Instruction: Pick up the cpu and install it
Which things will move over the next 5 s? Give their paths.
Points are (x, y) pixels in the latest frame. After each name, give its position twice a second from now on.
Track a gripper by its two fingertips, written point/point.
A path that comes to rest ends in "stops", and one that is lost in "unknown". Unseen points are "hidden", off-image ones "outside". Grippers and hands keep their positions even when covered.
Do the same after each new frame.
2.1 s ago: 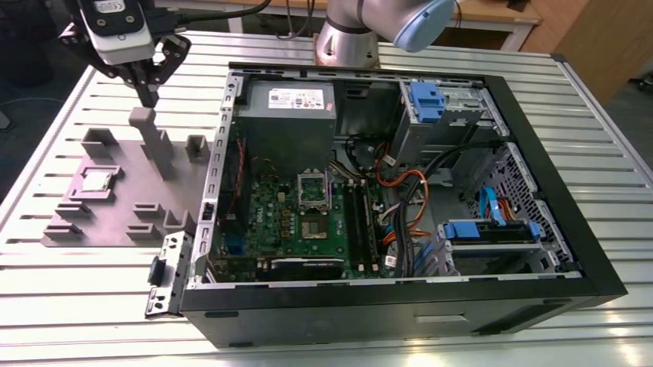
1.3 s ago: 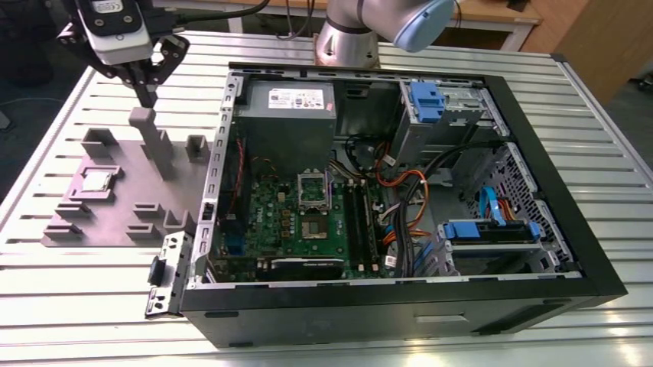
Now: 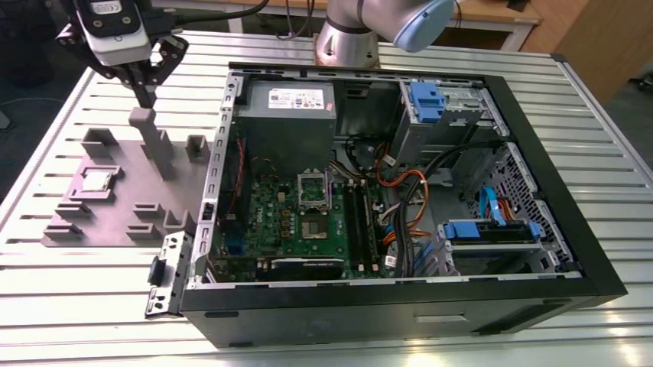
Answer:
gripper: (154, 110)/(153, 110) (152, 110)/(152, 110) (150, 110)/(150, 110) (145, 111)/(145, 111) (133, 111)/(133, 111) (117, 112)/(116, 112) (104, 113)/(103, 113) (97, 115)/(97, 115) (90, 119)/(90, 119) (86, 124)/(85, 124) (73, 124)/(73, 124)

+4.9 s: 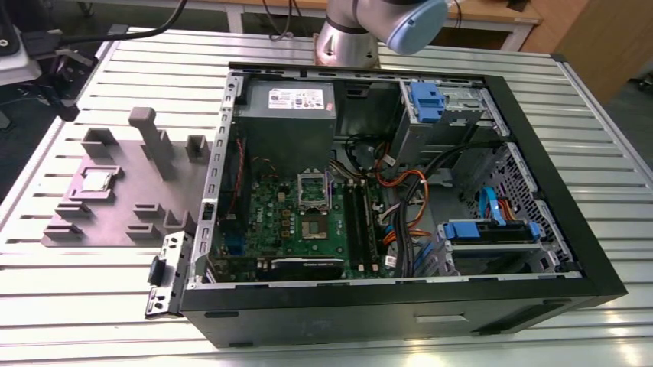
gripper: (76, 124)/(76, 124) (70, 124)/(69, 124) (65, 123)/(65, 123) (54, 123)/(53, 123) (44, 123)/(44, 123) (44, 123)/(43, 123) (44, 123)/(43, 123) (45, 123)/(42, 123) (54, 124)/(33, 122) (60, 123)/(25, 121) (65, 123)/(20, 120)

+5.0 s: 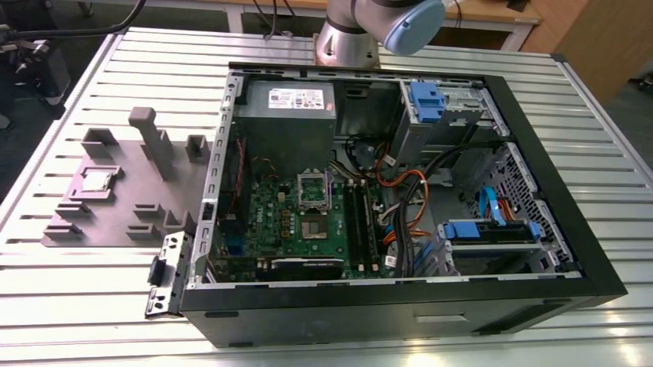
gripper: (65, 123)/(20, 120) (68, 127)/(23, 125) (71, 133)/(27, 131) (75, 137)/(31, 134) (79, 139)/(36, 137) (81, 142)/(38, 141) (83, 144)/(40, 144) (86, 147)/(43, 147) (88, 149)/(45, 149) (89, 151)/(46, 152) (90, 155)/(47, 155)

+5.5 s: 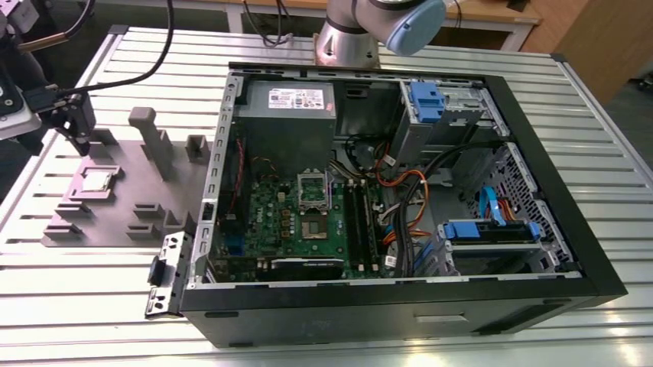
gripper: (91, 158)/(48, 159) (91, 158)/(48, 159) (91, 159)/(49, 159) (94, 160)/(52, 160) (97, 163)/(55, 164) (101, 167)/(60, 168) (102, 168)/(61, 169) stops

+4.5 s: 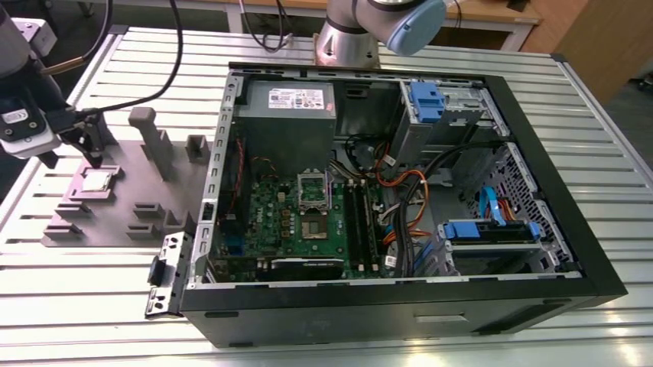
gripper: (104, 171)/(64, 171) (105, 172)/(65, 173) (105, 173)/(66, 174) (107, 175)/(67, 175) (107, 175)/(67, 175) (108, 175)/(69, 176) (110, 177)/(71, 178) (113, 179)/(73, 181) (115, 180)/(77, 183) stops

